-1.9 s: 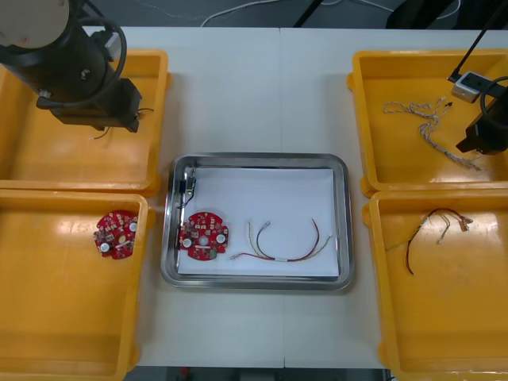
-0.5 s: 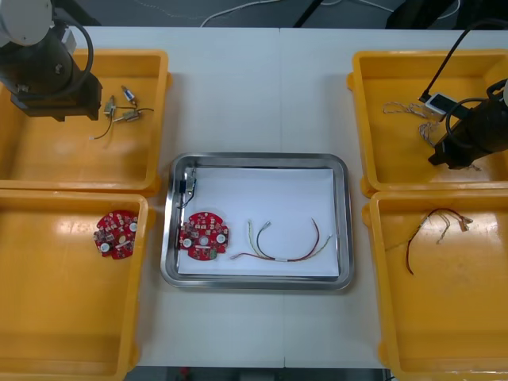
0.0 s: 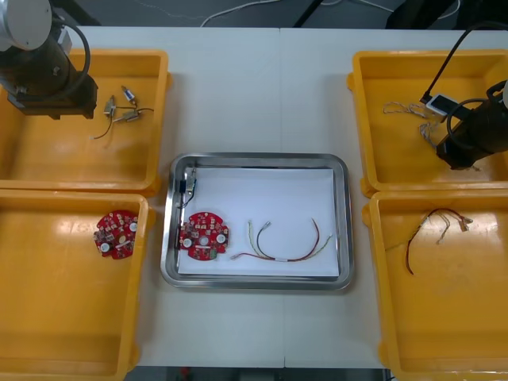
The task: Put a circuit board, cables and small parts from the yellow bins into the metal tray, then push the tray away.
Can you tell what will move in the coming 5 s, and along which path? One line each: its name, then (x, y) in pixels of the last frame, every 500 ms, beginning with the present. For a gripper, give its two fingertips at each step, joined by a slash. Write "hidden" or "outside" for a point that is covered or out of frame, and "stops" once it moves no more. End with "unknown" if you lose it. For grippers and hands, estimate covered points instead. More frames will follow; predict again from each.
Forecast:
grey twisted cable: (445, 148) (444, 149) (459, 127) (447, 118) (394, 128) (347, 141) (329, 162) (310, 184) (295, 201) stops
small brass-coloured solenoid with wire: (109, 111) (109, 111) (109, 111) (109, 111) (109, 111) (108, 111) (107, 112) (105, 113) (101, 112) (98, 92) (116, 87)
robot's left gripper: (89, 115)/(61, 116) (89, 113)/(61, 114) (101, 103)/(75, 105) (106, 99)/(81, 102) (115, 108)/(91, 111) (117, 115)/(98, 117) (114, 116)/(108, 116) (112, 125)/(105, 125) (103, 121)/(96, 121) (104, 101)/(96, 100) (120, 85)/(112, 84)
robot's right gripper: (440, 154)/(441, 154) (441, 155)/(441, 154) (460, 132)/(460, 132) (469, 108)/(469, 107) (408, 109)/(408, 109) (342, 159)/(342, 159) (293, 194)/(293, 194) (292, 202)/(292, 202) (292, 220)/(290, 197) (296, 217)/(292, 191) (320, 190)/(324, 164)

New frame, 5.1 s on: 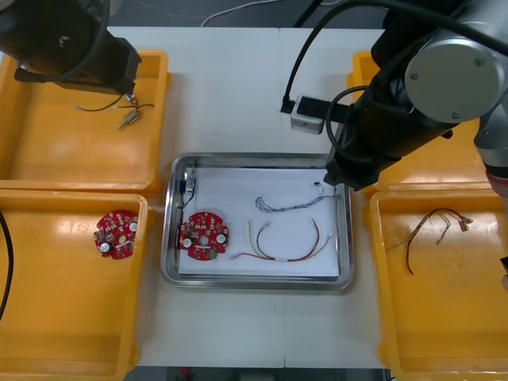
small brass-coloured solenoid with wire: (121, 87) (161, 149) hidden hidden hidden hidden hidden hidden hidden (218, 189) (218, 189)
robot's left gripper: (130, 90)/(122, 90) (173, 158)/(165, 159) (186, 180)/(179, 180) (204, 180)/(197, 180) (219, 193)/(213, 192) (222, 196)/(215, 195) (228, 193)/(207, 193) (222, 196)/(196, 196) (199, 179)/(170, 182) (144, 148)/(114, 149) (75, 159)/(45, 163)
robot's right gripper: (327, 182)/(335, 157) (370, 146)/(389, 128) (416, 143)/(442, 136) (442, 157)/(470, 162) (455, 175)/(486, 183) (468, 194)/(500, 202) (477, 208)/outside (472, 208)/(504, 216) (411, 205)/(440, 205) (357, 230)/(383, 217) (302, 256)/(317, 230)

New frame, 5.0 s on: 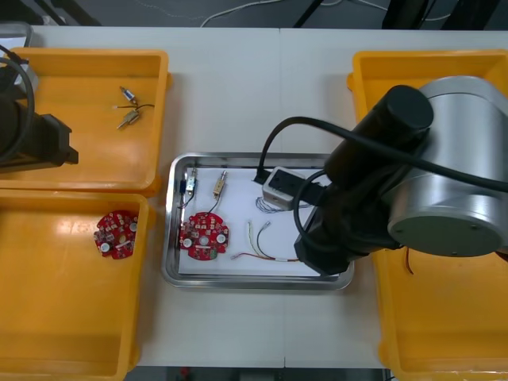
metal tray lined with white paper: (257, 221) (257, 221) (257, 221) (257, 221) (257, 221) (257, 221) (257, 219) (259, 209) (268, 183) (267, 155) (266, 131)
round red circuit board: (204, 236) (204, 236) (204, 236) (204, 236) (204, 236) (204, 236) (204, 235) (206, 228) (215, 200) (215, 171) (216, 147)
red, black and yellow cable: (282, 244) (282, 244) (282, 244) (282, 244) (282, 244) (282, 244) (282, 243) (284, 233) (291, 207) (289, 179) (287, 156)
grey twisted cable: (295, 201) (295, 201) (295, 201) (295, 201) (295, 201) (295, 201) (295, 200) (294, 190) (304, 167) (303, 142) (301, 120)
small brass-coloured solenoid with wire: (218, 189) (218, 189) (218, 189) (218, 189) (218, 189) (218, 189) (218, 187) (217, 181) (228, 157) (229, 131) (229, 108)
small silver solenoid with wire: (190, 186) (190, 186) (190, 186) (190, 186) (190, 186) (190, 186) (190, 185) (189, 179) (200, 155) (203, 128) (203, 105)
robot's left gripper: (75, 159)/(45, 163) (51, 178)/(20, 178) (38, 171)/(6, 173) (38, 171)/(6, 173) (38, 174)/(6, 176) (40, 178)/(8, 180) stops
robot's right gripper: (302, 256)/(317, 230) (264, 278)/(268, 248) (261, 299)/(259, 270) (253, 299)/(253, 271) (254, 300)/(254, 271) (257, 302)/(256, 274) (262, 288)/(262, 278) (265, 277)/(265, 268) (274, 247)/(274, 239) (272, 215)/(272, 208) (275, 184)/(275, 178)

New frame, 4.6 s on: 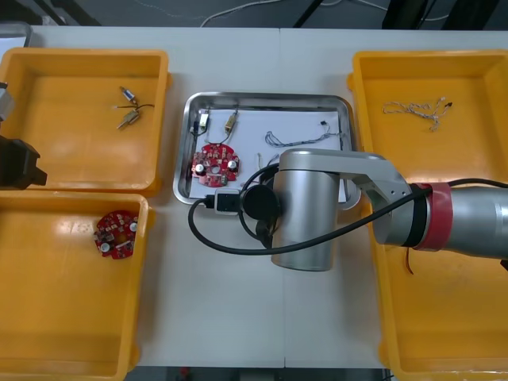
metal tray lined with white paper: (267, 149) (266, 127) (265, 104) (258, 88) (255, 78) stops
round red circuit board: (215, 165) (216, 142) (217, 120) (212, 103) (208, 94) stops
red, black and yellow cable: (288, 174) (287, 151) (285, 128) (279, 111) (275, 101) stops
grey twisted cable: (303, 137) (300, 116) (297, 95) (291, 79) (287, 70) stops
small brass-coloured solenoid with wire: (229, 125) (229, 104) (229, 83) (225, 67) (221, 58) stops
small silver solenoid with wire: (203, 122) (204, 101) (204, 80) (199, 65) (196, 56) stops
robot's right gripper: (270, 209)/(270, 202) (276, 178)/(276, 172) (268, 156)/(268, 150) (261, 138)/(261, 133) (254, 124)/(254, 119) (262, 136)/(263, 112) (270, 142)/(274, 116) (290, 132)/(305, 109) (360, 140)/(385, 126) (420, 158)/(451, 157) (464, 186)/(495, 192)

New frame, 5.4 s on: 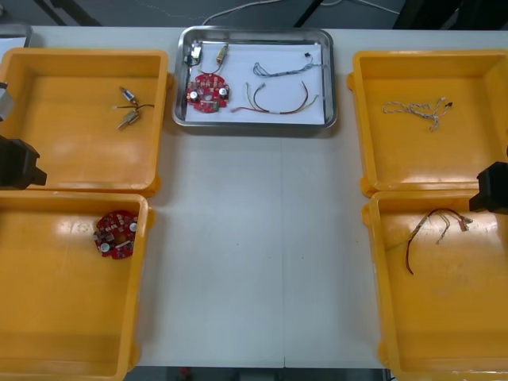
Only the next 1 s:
robot's right gripper: (472, 210)/(505, 216) (472, 228)/(506, 232) (475, 222)/outside

